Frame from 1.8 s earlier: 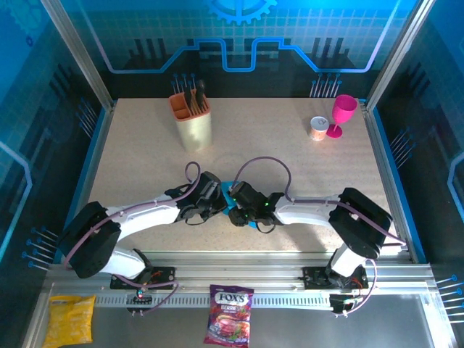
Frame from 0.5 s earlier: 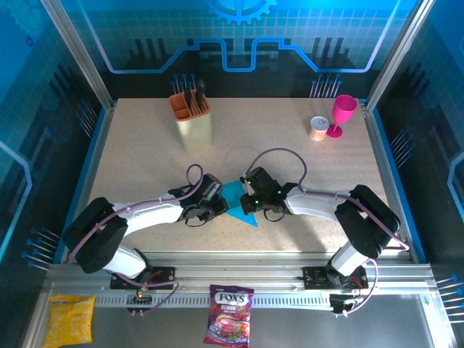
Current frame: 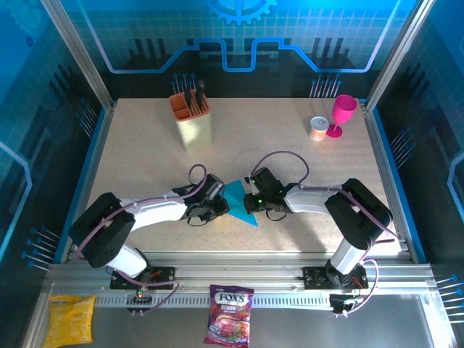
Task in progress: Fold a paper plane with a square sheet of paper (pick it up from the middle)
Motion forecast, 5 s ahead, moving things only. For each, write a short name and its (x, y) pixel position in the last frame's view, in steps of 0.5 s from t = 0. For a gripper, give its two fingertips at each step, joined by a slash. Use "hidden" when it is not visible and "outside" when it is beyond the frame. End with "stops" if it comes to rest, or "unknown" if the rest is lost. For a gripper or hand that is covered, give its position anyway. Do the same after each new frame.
robot's left gripper: (220, 212)/(225, 209) (222, 210)/(227, 208) (221, 212)/(227, 209) (222, 210)/(227, 208) (224, 208)/(225, 208) (225, 206)/(225, 206) (225, 206)/(225, 206) (225, 206)/(225, 206) (226, 205)/(226, 205) (226, 205)/(226, 205) (219, 201)/(227, 197)
robot's right gripper: (247, 204)/(247, 204) (246, 204)/(246, 204) (245, 204)/(246, 204) (245, 204)/(246, 204) (245, 204)/(246, 204) (245, 204)/(246, 204) (244, 202)/(248, 202) (234, 212)/(241, 208) (235, 220)/(243, 216) (238, 217)/(241, 215) (241, 215)/(242, 215)

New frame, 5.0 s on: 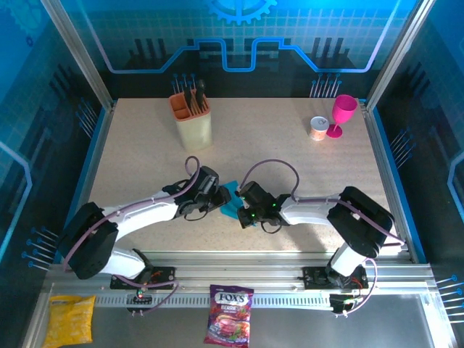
robot's left gripper: (220, 201)/(227, 198) (221, 205)/(232, 200) (223, 204)/(235, 199) (230, 203)/(230, 203) (228, 205)/(228, 204) (228, 206)/(228, 206) (226, 209)/(226, 208) stops

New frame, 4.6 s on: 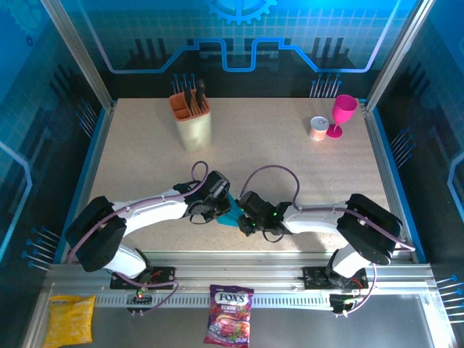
robot's left gripper: (226, 209)/(226, 209) (225, 210)/(225, 210) (223, 204)/(231, 201) (219, 203)/(225, 201) (228, 206)/(229, 206) (238, 211)/(238, 211) (244, 211)/(244, 211) (242, 213)/(243, 213) (241, 211)/(241, 211) (240, 205)/(240, 205) (240, 204)/(240, 204)

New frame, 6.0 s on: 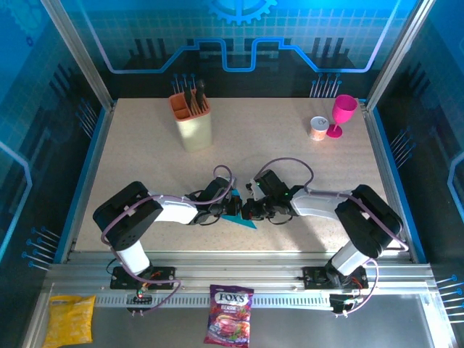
robot's left gripper: (240, 204)/(240, 204) (239, 204)/(240, 204) (240, 205)/(240, 205) (241, 206)/(241, 206) (241, 206)/(241, 206) (239, 204)/(239, 204) (239, 203)/(239, 203) (239, 203)/(239, 203) (235, 201)/(235, 201) (227, 196)/(231, 196) (215, 189)/(220, 187)
robot's right gripper: (242, 216)/(243, 216) (245, 220)/(245, 220) (248, 223)/(248, 223) (253, 227)/(253, 227) (256, 229)/(256, 229) (268, 238)/(269, 238) (258, 220)/(259, 220) (244, 217)/(244, 217) stops

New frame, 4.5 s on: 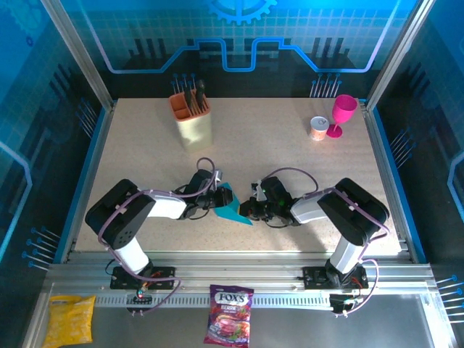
blue folded paper: (228, 204) (228, 204) (228, 204) (229, 204) (231, 205) (231, 203) (231, 200) (233, 199) (234, 198) (236, 196) (259, 170)
robot's left gripper: (227, 196)/(231, 196) (215, 189)/(220, 188) (203, 186)/(207, 183) (226, 200)/(232, 199) (234, 201)/(234, 201) (233, 199)/(233, 199) (233, 196)/(233, 196) (234, 195)/(234, 195) (234, 195)/(234, 195) (234, 195)/(234, 195) (204, 169)/(211, 164)
robot's right gripper: (240, 214)/(241, 214) (241, 215)/(241, 215) (241, 215)/(242, 215) (241, 215)/(241, 215) (249, 220)/(249, 220) (261, 229)/(262, 229) (262, 221)/(267, 222) (253, 219)/(257, 221) (247, 214)/(251, 216) (249, 212)/(250, 212) (267, 181)/(268, 181)

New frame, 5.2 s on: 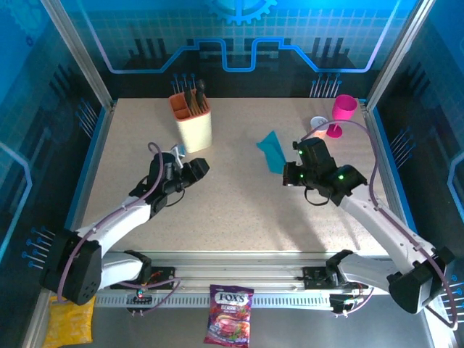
blue folded paper: (273, 152) (279, 181) (266, 190) (261, 194) (262, 194) (261, 195) (259, 195) (257, 194) stops
robot's left gripper: (200, 169)/(208, 164) (190, 182)/(199, 176) (181, 183)/(190, 175) (196, 190)/(209, 182) (253, 207)/(267, 206) (258, 200)/(272, 199) (254, 200)/(267, 199) (250, 200)/(263, 199) (250, 200)/(262, 199) (242, 193)/(255, 194) (242, 211)/(254, 220)
robot's right gripper: (286, 171)/(286, 171) (291, 191)/(291, 191) (248, 222)/(254, 216) (266, 194)/(277, 193) (281, 204)/(290, 207) (281, 207)/(288, 211) (276, 206)/(283, 210) (268, 204)/(275, 208) (264, 202)/(268, 204) (264, 203)/(265, 203) (263, 203)/(263, 204)

